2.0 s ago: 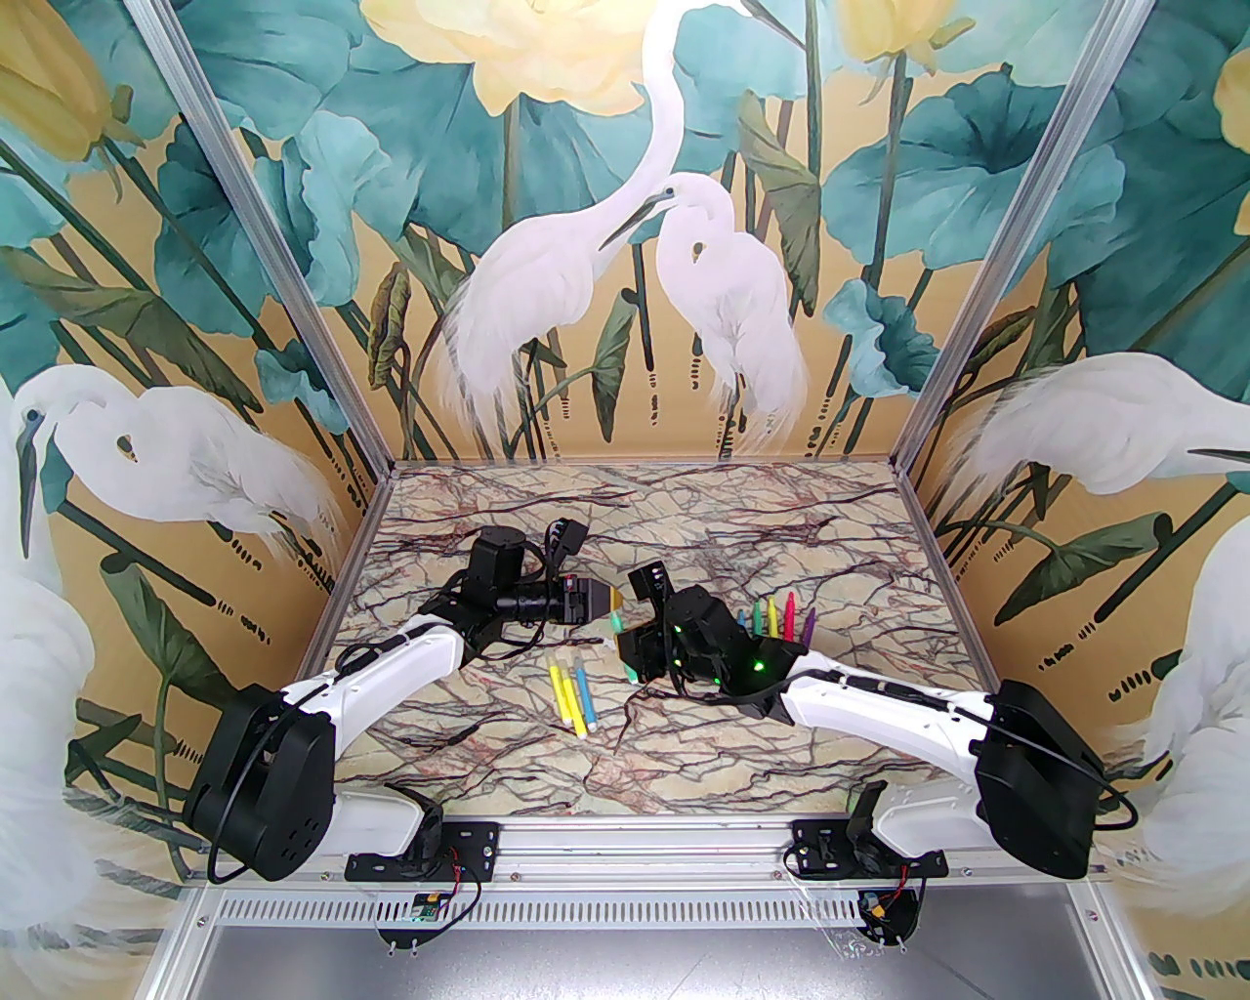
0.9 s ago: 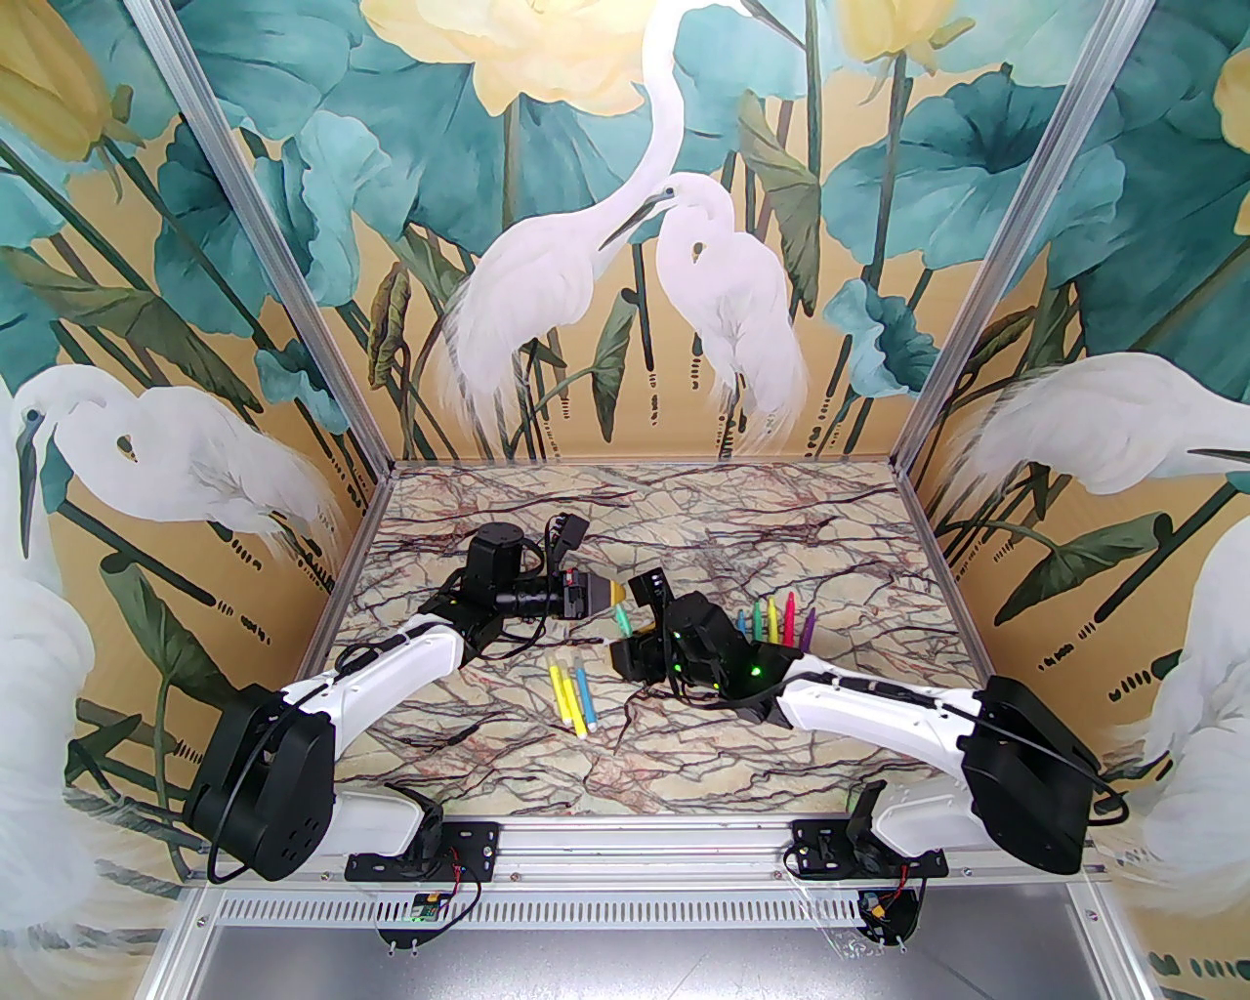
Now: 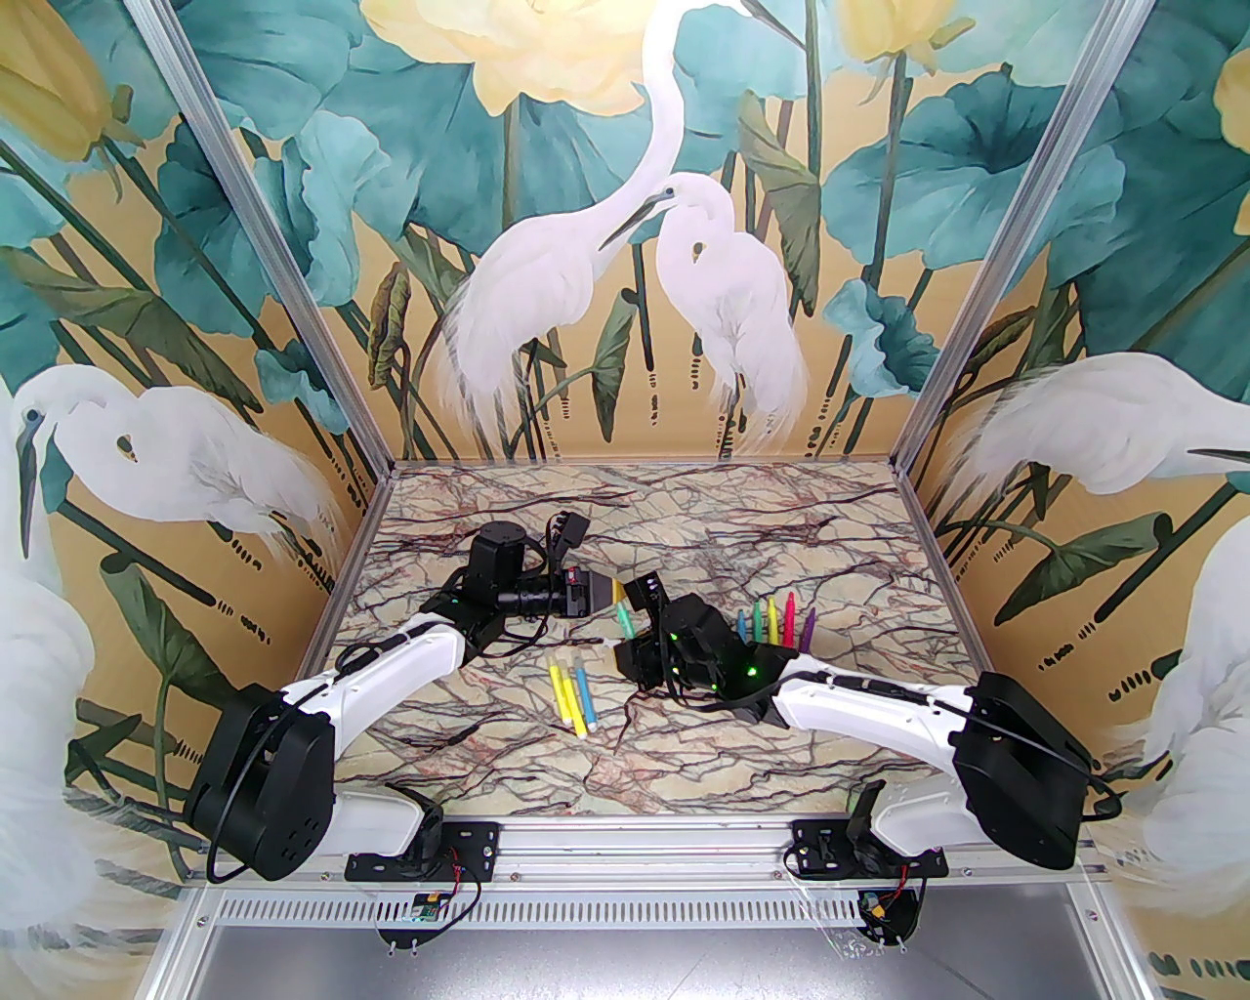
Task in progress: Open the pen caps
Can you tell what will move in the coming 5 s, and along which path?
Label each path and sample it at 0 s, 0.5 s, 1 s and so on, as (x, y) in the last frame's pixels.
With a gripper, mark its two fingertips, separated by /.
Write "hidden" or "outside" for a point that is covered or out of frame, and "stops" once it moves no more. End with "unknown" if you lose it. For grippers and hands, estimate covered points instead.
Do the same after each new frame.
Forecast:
green highlighter pen: (631, 635) (628, 634) (625, 633) (626, 637) (641, 660) (656, 652) hidden hidden hidden hidden hidden
clear pen cap: (619, 603) (616, 603) (612, 602) (604, 597) (574, 573) hidden hidden hidden hidden hidden hidden
left gripper: (627, 592)/(627, 598) (623, 591)/(623, 597) (619, 590)/(619, 596) (609, 586)/(609, 592) (578, 565)/(578, 571) (566, 575)/(566, 581) (564, 589)/(564, 595) (564, 600)/(564, 605) (564, 605)/(564, 611) stops
right gripper: (623, 652)/(639, 648) (623, 652)/(638, 648) (623, 652)/(637, 648) (626, 656)/(639, 652) (640, 674)/(652, 670) (653, 667)/(665, 665) (669, 660)/(680, 658) (685, 656)/(697, 654) (695, 656)/(707, 654) stops

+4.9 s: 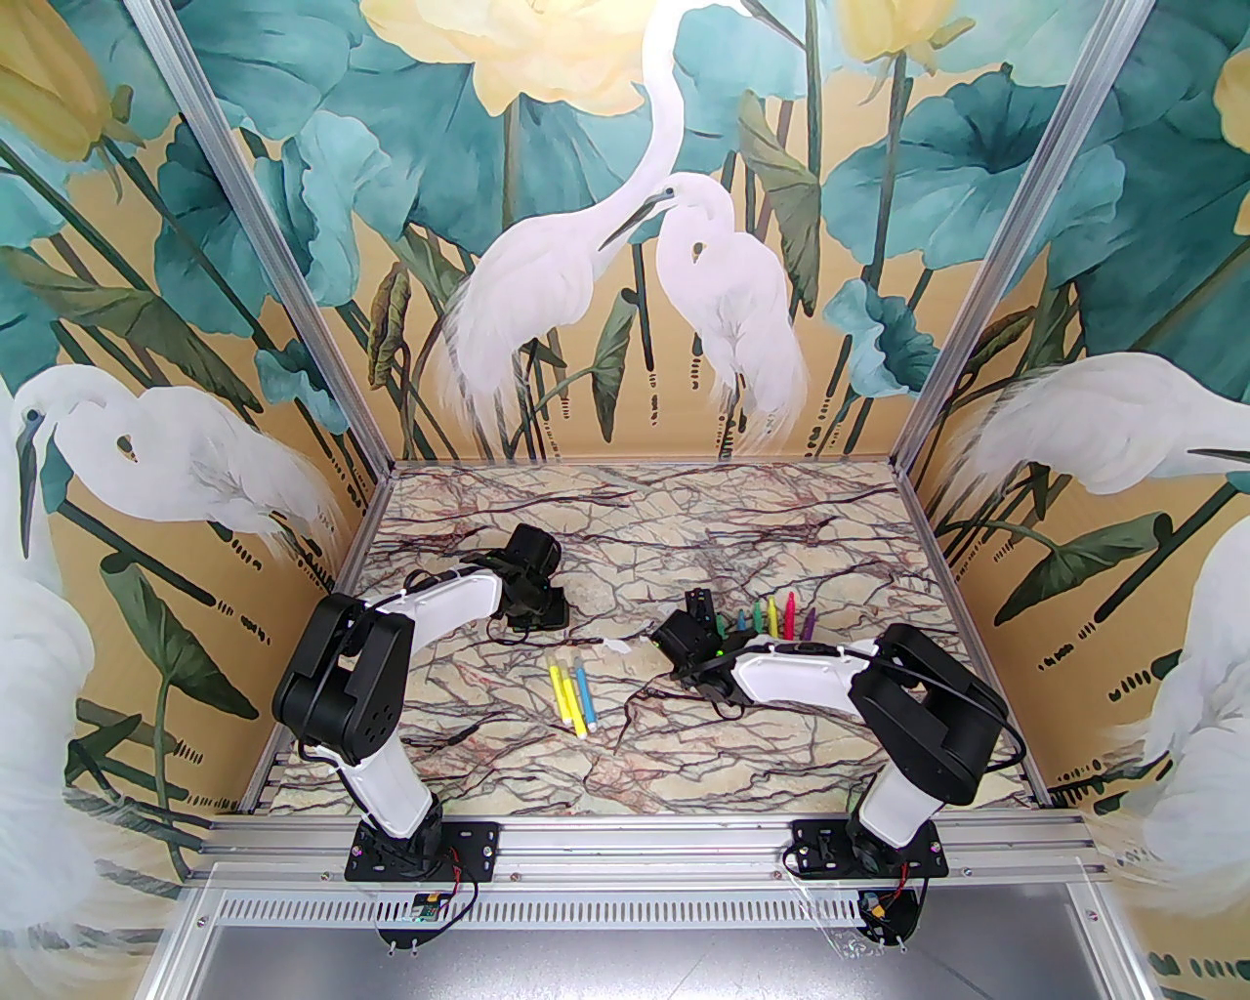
blue highlighter pen: (584, 695) (584, 695) (584, 695) (584, 695) (584, 695) (584, 695) (584, 695) (584, 695) hidden hidden (666, 654)
clear pen cap: (578, 664) (578, 664) (578, 664) (578, 664) (578, 664) hidden hidden hidden hidden hidden (659, 621)
left gripper: (564, 609)/(564, 615) (562, 605)/(568, 619) (564, 596)/(570, 611) (550, 594)/(555, 609) (536, 592)/(540, 608) (527, 594)/(531, 609) (525, 598)/(529, 613) (525, 600)/(529, 615) (535, 597)/(539, 612) (558, 598)/(560, 613) (614, 610)/(613, 623)
right gripper: (701, 656)/(713, 654) (697, 656)/(719, 654) (693, 652)/(715, 650) (646, 666)/(668, 663) (599, 679)/(620, 675) (578, 697)/(600, 693) (576, 703)/(598, 699) (580, 705)/(592, 703) (602, 701)/(614, 699) (634, 693)/(646, 691) (664, 676)/(676, 674)

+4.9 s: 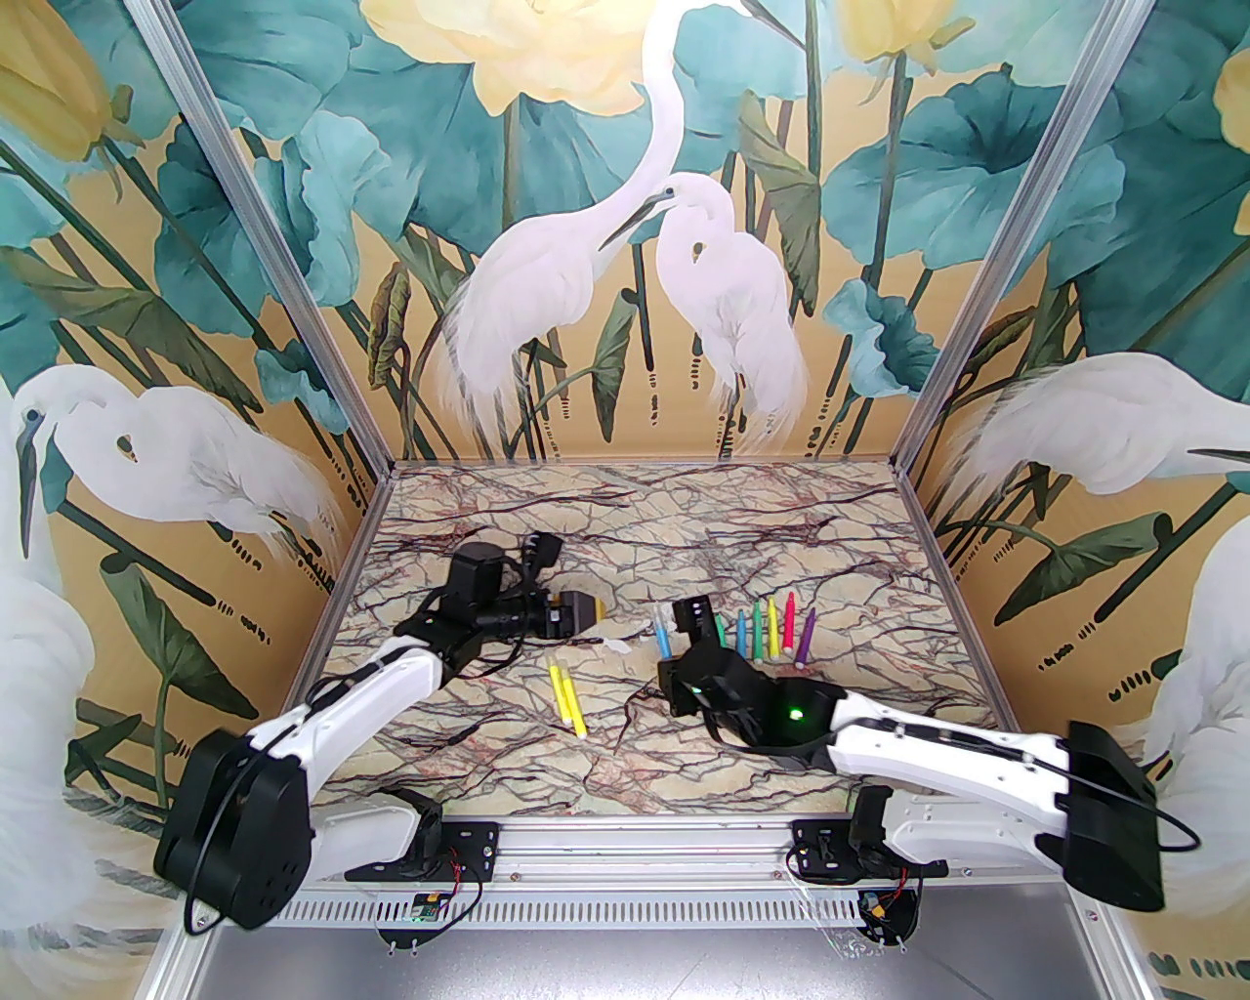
clear pen cap: (658, 621) (660, 621) (660, 623) (660, 623) (660, 623) (661, 621) (661, 618) (648, 604) (625, 576) hidden hidden
left gripper: (603, 605)/(603, 619) (654, 629)/(652, 641) (668, 619)/(664, 633) (672, 615)/(668, 629) (672, 615)/(668, 629) (672, 613)/(669, 624) (670, 609)/(669, 617) (657, 595)/(657, 601) (627, 571)/(627, 576) (610, 581)/(610, 587) (598, 593)/(598, 598)

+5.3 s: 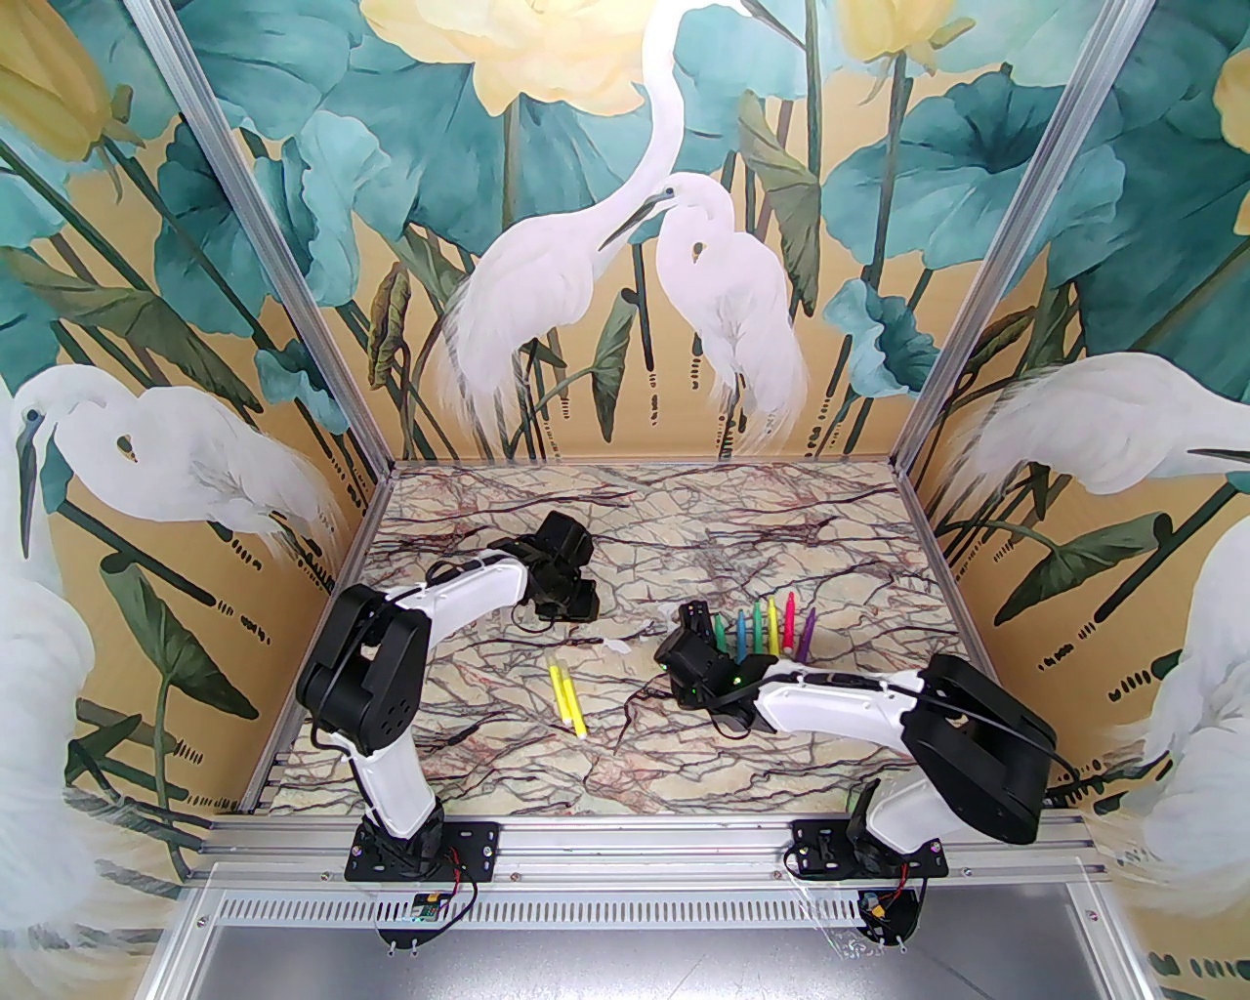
left gripper: (596, 600)/(596, 605) (597, 602)/(597, 607) (598, 603)/(598, 609) (596, 600)/(600, 613) (602, 584)/(605, 600) (557, 588)/(560, 603) (531, 596)/(535, 611) stops
right gripper: (685, 674)/(697, 672) (685, 674)/(697, 672) (685, 674)/(697, 672) (682, 674)/(703, 672) (643, 684)/(664, 680) (602, 691)/(623, 687) (572, 699)/(594, 695) (560, 705)/(582, 701) stops

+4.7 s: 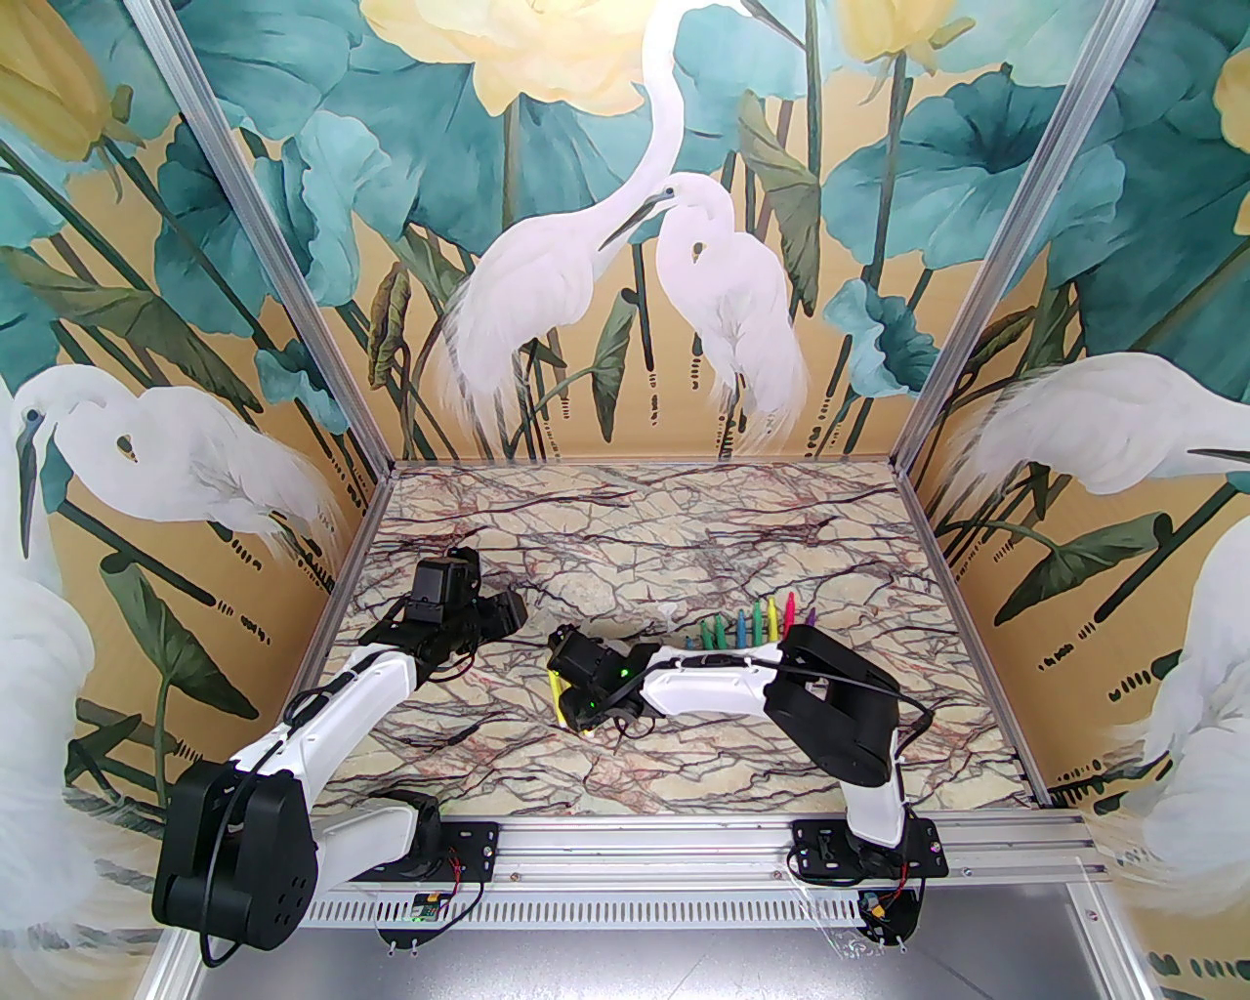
left gripper: (523, 602)/(527, 617) (523, 602)/(527, 617) (525, 600)/(529, 616) (534, 595)/(537, 611) (561, 595)/(564, 610) (599, 603)/(600, 616) (618, 608)/(618, 622) (621, 609)/(621, 623) stops
right gripper: (564, 709)/(586, 705) (566, 710)/(581, 706) (569, 710)/(580, 706) (589, 706)/(600, 702) (618, 692)/(630, 688) (626, 675)/(637, 671) (627, 670)/(639, 666) stops

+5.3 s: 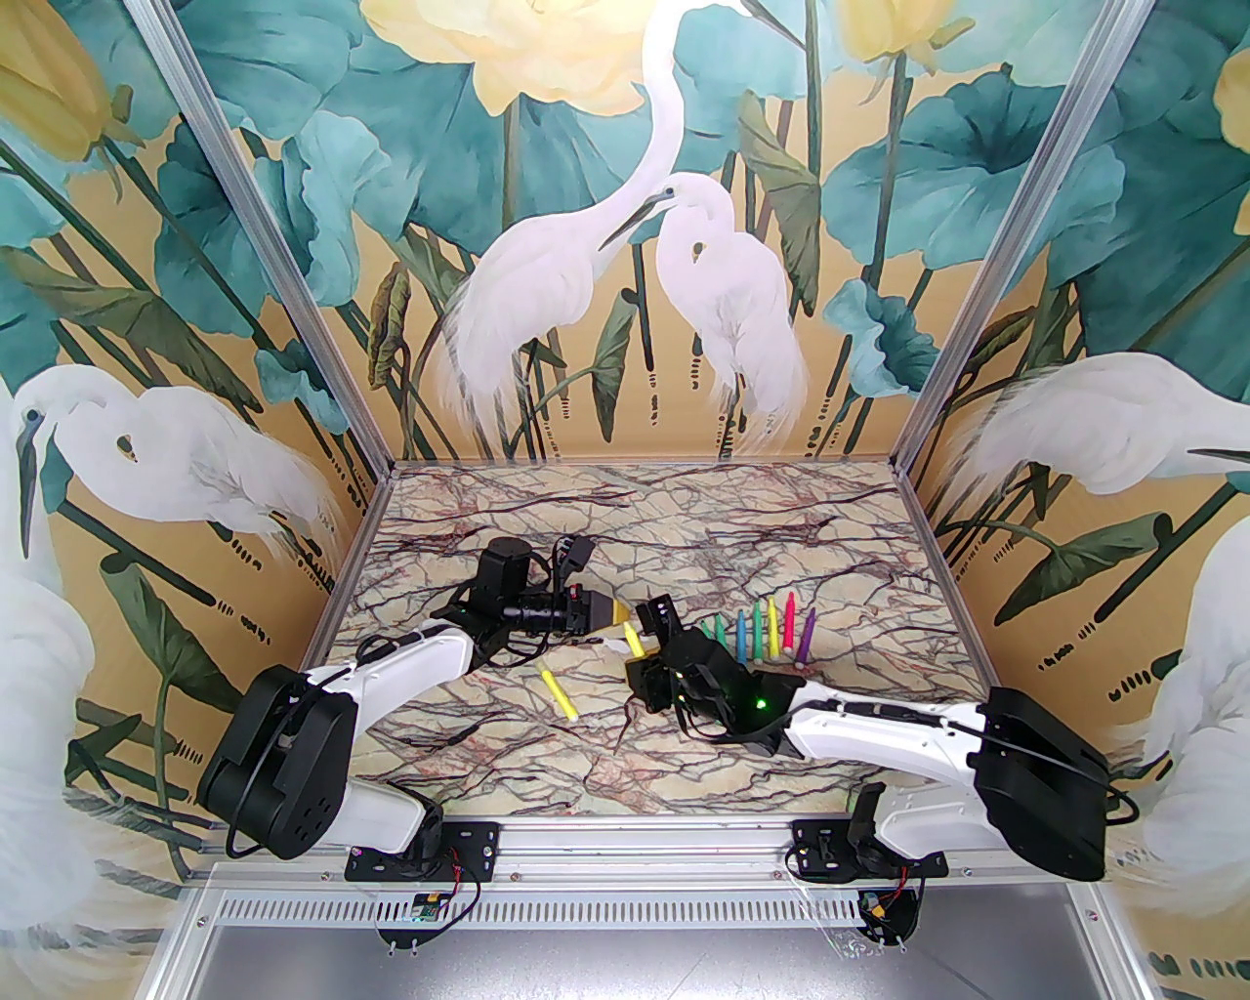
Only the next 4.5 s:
yellow highlighter pen: (641, 654) (658, 672) (672, 658) hidden hidden hidden hidden hidden hidden (672, 666)
clear pen cap: (625, 619) (605, 586) (607, 596) hidden hidden hidden hidden hidden (603, 623) (603, 623)
left gripper: (631, 611)/(631, 617) (609, 578)/(609, 584) (607, 588)/(607, 594) (600, 609)/(600, 615) (602, 615)/(602, 621) (603, 619)/(603, 625) (603, 619)/(603, 625) (603, 613)/(609, 627) (576, 592)/(580, 607) (534, 603)/(538, 619)
right gripper: (637, 672)/(650, 668) (656, 691)/(670, 687) (670, 680)/(682, 678) (672, 682)/(684, 680) (670, 682)/(682, 680) (670, 682)/(682, 680) (668, 682)/(682, 680) (662, 680)/(684, 678) (631, 685)/(652, 682) (579, 694)/(600, 688)

